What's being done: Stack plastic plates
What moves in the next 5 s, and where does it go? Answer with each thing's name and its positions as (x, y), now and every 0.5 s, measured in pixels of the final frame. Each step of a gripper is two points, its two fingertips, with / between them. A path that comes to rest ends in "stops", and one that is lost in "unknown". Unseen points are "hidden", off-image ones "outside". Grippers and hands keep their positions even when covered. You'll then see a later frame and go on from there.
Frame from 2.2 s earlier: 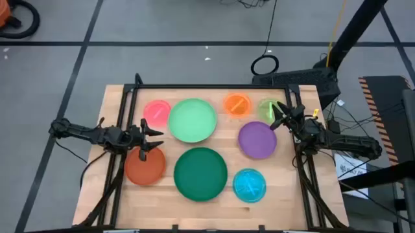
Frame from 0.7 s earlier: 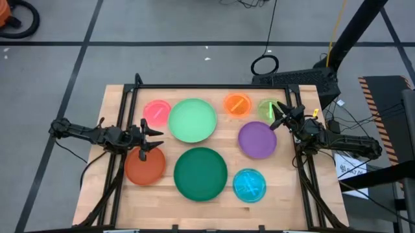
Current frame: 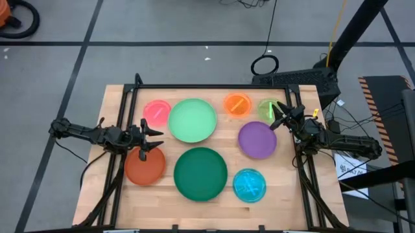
dark green plate: (200, 174) (200, 174) (200, 174) (200, 174) (200, 174) (200, 174) (200, 174) (200, 174) (201, 173) (203, 171) (201, 153)
robot's left gripper: (164, 135)/(164, 143) (163, 134)/(164, 142) (156, 129)/(154, 137) (158, 127)/(155, 134) (177, 137)/(179, 142) (172, 159)/(178, 162) (176, 154)/(182, 157) (180, 156)/(186, 160) (181, 158)/(185, 160) (186, 159)/(186, 159) (185, 136)/(186, 137)
robot's right gripper: (273, 105)/(277, 102) (273, 104)/(278, 102) (267, 110)/(270, 106) (263, 106)/(266, 102) (266, 99)/(270, 95) (266, 100)/(270, 96) (265, 103)/(269, 100) stops

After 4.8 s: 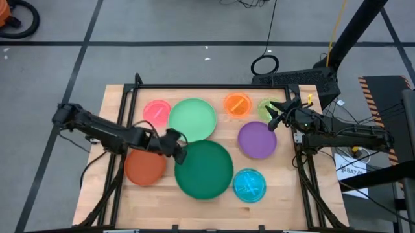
dark green plate: (204, 170) (197, 129) (190, 115) (189, 115) (192, 118) stops
robot's left gripper: (187, 151)/(187, 151) (180, 115)/(180, 115) (169, 103)/(169, 104) (169, 104)/(171, 105) (168, 104)/(172, 105) (189, 108)/(192, 112) (202, 113)/(203, 120) (191, 114)/(193, 120) (186, 125)/(186, 132) stops
robot's right gripper: (266, 106)/(270, 102) (266, 106)/(270, 102) (266, 106)/(270, 102) (266, 106)/(270, 102) (266, 106)/(270, 102) (260, 112)/(263, 108) (245, 128)/(248, 125) (236, 135)/(239, 132) (243, 149)/(247, 146) (246, 154)/(249, 151) (247, 154)/(249, 152)

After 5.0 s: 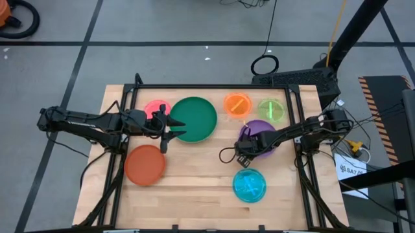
purple plate: (258, 138) (255, 136) (244, 125) (223, 112) (203, 111) (194, 118) stops
robot's left gripper: (186, 125)/(186, 132) (186, 124)/(186, 131) (186, 121)/(187, 128) (174, 120)/(174, 127) (171, 122)/(171, 130) (170, 123)/(171, 131) (171, 124)/(171, 131) (169, 122)/(171, 129) (169, 122)/(171, 128) (176, 130)/(178, 135) (155, 145)/(157, 151)
robot's right gripper: (247, 154)/(249, 152) (251, 150)/(251, 149) (239, 139)/(239, 139) (221, 127)/(221, 126) (202, 129)/(202, 129) (200, 133)/(200, 133) (197, 133)/(196, 131) (205, 131)/(204, 126) (215, 140)/(215, 136) (226, 140)/(226, 136) (233, 136)/(233, 132)

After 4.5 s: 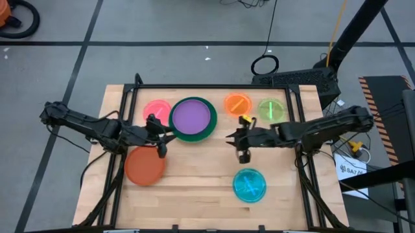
rust red plate: (145, 165) (145, 165) (145, 165) (145, 165) (145, 165) (145, 165) (147, 166) (159, 170) (175, 155) (190, 112) (190, 114)
robot's left gripper: (176, 130)/(178, 135) (155, 145)/(157, 151) (158, 143)/(157, 149) (161, 144)/(160, 150) (161, 146)/(159, 151) (161, 147)/(160, 153) (161, 148)/(160, 153) (161, 153)/(161, 153) (176, 130)/(176, 131) (175, 97)/(175, 97) (175, 102)/(176, 102)
robot's right gripper: (226, 140)/(226, 136) (233, 136)/(233, 132) (235, 137)/(235, 133) stops

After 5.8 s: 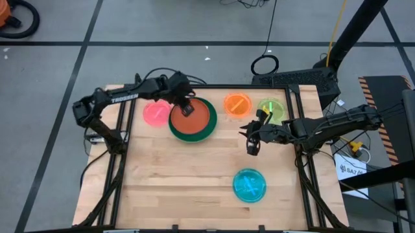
small translucent orange plate: (237, 105) (237, 105) (237, 105) (237, 105) (237, 104) (235, 103) (232, 101) (230, 99) (210, 96) (193, 106) (191, 113)
robot's left gripper: (189, 102)/(190, 104) (205, 116)/(206, 120) (200, 119)/(200, 122) (181, 114)/(182, 118) (172, 112)/(172, 116) stops
robot's right gripper: (239, 132)/(240, 128) (235, 119)/(237, 116) (233, 116)/(234, 113) (232, 116)/(233, 113) (229, 117)/(231, 112) (229, 116)/(231, 112) (231, 114)/(231, 114) (227, 108)/(227, 108) (210, 108)/(210, 108) (193, 118)/(193, 118) (190, 122)/(190, 122)

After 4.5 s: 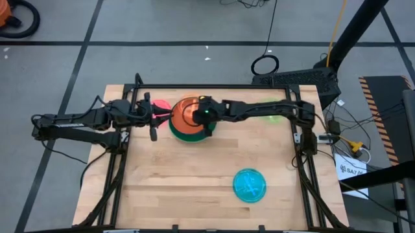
small translucent orange plate: (193, 106) (191, 113) stops
robot's right gripper: (193, 118)/(193, 118) (190, 122)/(190, 122) (190, 122)/(190, 121) (192, 125)/(192, 121) (201, 127)/(202, 121) (227, 123)/(228, 117) (252, 113)/(256, 110) (256, 114)/(260, 111) (256, 115)/(260, 113) (256, 115)/(257, 114) (254, 114)/(254, 114)

